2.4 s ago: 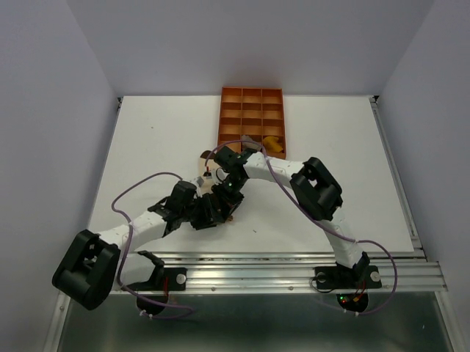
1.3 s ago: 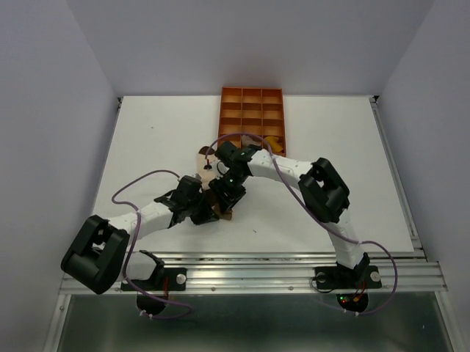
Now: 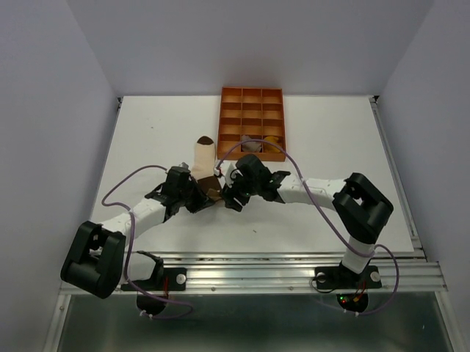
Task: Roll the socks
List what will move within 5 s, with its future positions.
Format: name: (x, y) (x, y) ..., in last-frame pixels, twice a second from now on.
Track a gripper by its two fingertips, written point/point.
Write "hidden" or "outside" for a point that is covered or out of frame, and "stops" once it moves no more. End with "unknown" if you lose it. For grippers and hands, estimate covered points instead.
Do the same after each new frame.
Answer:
beige and brown socks: (206, 171) (206, 171) (204, 169) (205, 172) (205, 177) (206, 182) (204, 180) (203, 179) (203, 178) (205, 177) (207, 177)
robot's left gripper: (213, 202)/(213, 202) (213, 202)/(213, 202) (213, 202)/(213, 202) (214, 206)/(214, 206) (208, 213)/(214, 208) (200, 212)/(209, 206) (195, 213)/(204, 208) (192, 215)/(203, 207) (193, 211)/(206, 202) (194, 211)/(204, 204) (203, 205)/(203, 205)
robot's right gripper: (224, 206)/(229, 193) (220, 204)/(225, 191) (218, 195)/(218, 195) (222, 210)/(222, 210) (217, 208)/(217, 208) (217, 210)/(217, 210) (215, 208)/(215, 208) (215, 208)/(215, 208) (214, 207)/(214, 207) (214, 206)/(214, 206) (214, 205)/(216, 203)

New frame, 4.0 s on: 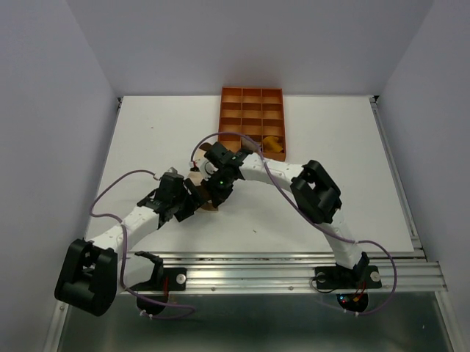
beige and brown socks: (203, 178) (205, 177) (207, 177) (209, 178) (211, 183) (210, 186) (210, 187) (210, 188) (212, 188) (218, 192) (223, 186)
robot's left gripper: (193, 211)/(206, 202) (194, 211)/(204, 204) (203, 205)/(203, 205) (211, 206)/(211, 206) (212, 212)/(212, 212) (211, 216)/(211, 216) (210, 216)/(210, 216) (211, 216)/(211, 216) (204, 214)/(209, 210) (191, 202)/(198, 196) (196, 210)/(204, 204)
robot's right gripper: (214, 207)/(214, 207) (214, 206)/(214, 206) (214, 205)/(216, 203) (225, 205)/(227, 195) (223, 211)/(223, 200) (214, 224)/(213, 212) (216, 224)/(216, 213) (215, 222)/(215, 213) (215, 219)/(215, 218) (218, 225)/(219, 224) (221, 216)/(221, 216)

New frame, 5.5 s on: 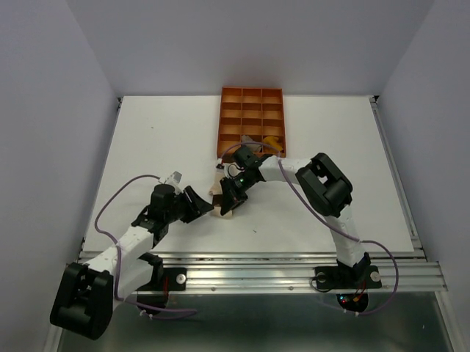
beige and brown socks: (225, 186) (225, 186) (226, 184) (228, 182) (228, 180) (227, 184) (227, 188) (227, 190) (227, 190) (227, 190) (229, 195)
robot's left gripper: (205, 211)/(212, 206) (208, 214)/(214, 210) (213, 209)/(217, 207) (216, 205)/(216, 205) (216, 206)/(216, 206) (215, 210)/(215, 210) (214, 214)/(214, 214) (214, 215)/(214, 215) (214, 216)/(214, 216) (215, 215)/(215, 215) (212, 213)/(216, 210)
robot's right gripper: (222, 214)/(223, 214) (222, 214)/(222, 214) (223, 213)/(223, 213) (223, 210)/(224, 210) (223, 198)/(230, 193) (219, 219)/(223, 208) (219, 220)/(222, 209) (220, 224)/(223, 214) (221, 224)/(225, 213) (222, 218)/(223, 214) (223, 222)/(223, 222)

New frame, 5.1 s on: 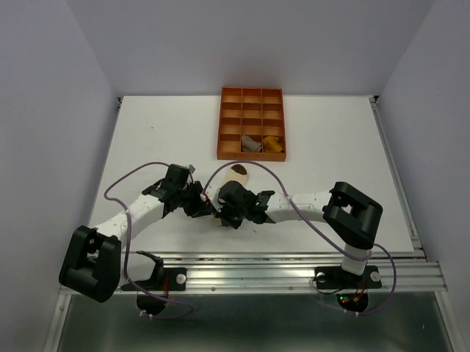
beige and brown socks: (229, 196) (233, 205) (242, 201) (245, 199) (246, 198) (246, 198) (248, 198) (256, 199) (245, 206) (241, 208) (239, 208)
robot's left gripper: (211, 212)/(215, 210) (206, 212)/(212, 209) (207, 219)/(213, 216) (213, 218)/(220, 214) (214, 217)/(224, 213) (216, 215)/(224, 211) (225, 212)/(226, 212) (230, 208)/(230, 208) (219, 217)/(219, 217) (217, 223)/(217, 223) (216, 227)/(216, 227)
robot's right gripper: (223, 224)/(223, 224) (226, 233)/(226, 233) (230, 222)/(230, 222) (230, 218)/(230, 218) (230, 217)/(231, 217) (231, 218)/(231, 218) (232, 218)/(232, 218) (230, 210)/(237, 210) (227, 217)/(235, 208) (219, 239)/(224, 223) (222, 239)/(227, 224)

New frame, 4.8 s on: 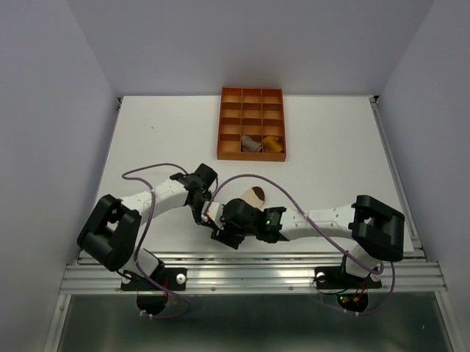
beige and brown socks: (239, 208) (238, 208) (237, 208) (241, 209) (244, 209) (247, 210) (247, 210) (248, 210) (251, 209) (247, 212) (242, 212)
robot's left gripper: (216, 227)/(216, 227) (217, 228)/(217, 228) (217, 228)/(219, 227) (207, 215)/(211, 213) (207, 213)/(213, 210) (214, 215)/(222, 212) (218, 216)/(227, 213) (221, 217)/(227, 215) (227, 214)/(227, 214) (223, 217)/(223, 217) (220, 222)/(220, 222)
robot's right gripper: (221, 240)/(226, 224) (225, 239)/(229, 225) (228, 230)/(228, 230) (226, 227)/(226, 226) (228, 225)/(229, 225) (231, 224)/(232, 224) (231, 225)/(232, 225) (232, 225)/(232, 225) (229, 223)/(235, 221) (230, 215)/(239, 206) (224, 234)/(230, 221)

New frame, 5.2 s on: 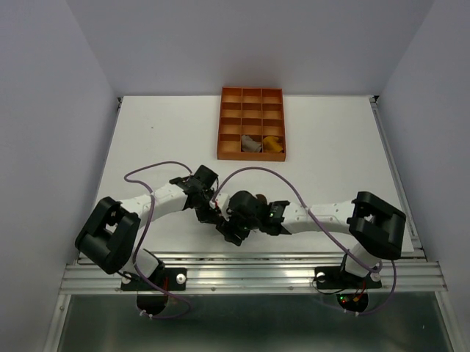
beige and brown socks: (239, 212) (239, 212) (237, 212) (237, 213) (243, 214) (248, 215) (250, 216) (254, 218) stops
robot's left gripper: (220, 222)/(220, 222) (221, 223)/(221, 223) (218, 217)/(222, 215) (211, 210)/(215, 208) (212, 208)/(217, 205) (219, 213)/(226, 210) (224, 218)/(232, 216) (229, 217)/(236, 215) stops
robot's right gripper: (224, 240)/(231, 227) (224, 237)/(229, 227) (227, 228)/(227, 228) (226, 228)/(226, 228) (230, 226)/(230, 226) (236, 224)/(236, 224) (237, 224)/(237, 224) (235, 223)/(238, 224) (243, 221)/(252, 218) (234, 227)/(243, 220) (233, 222)/(243, 214)

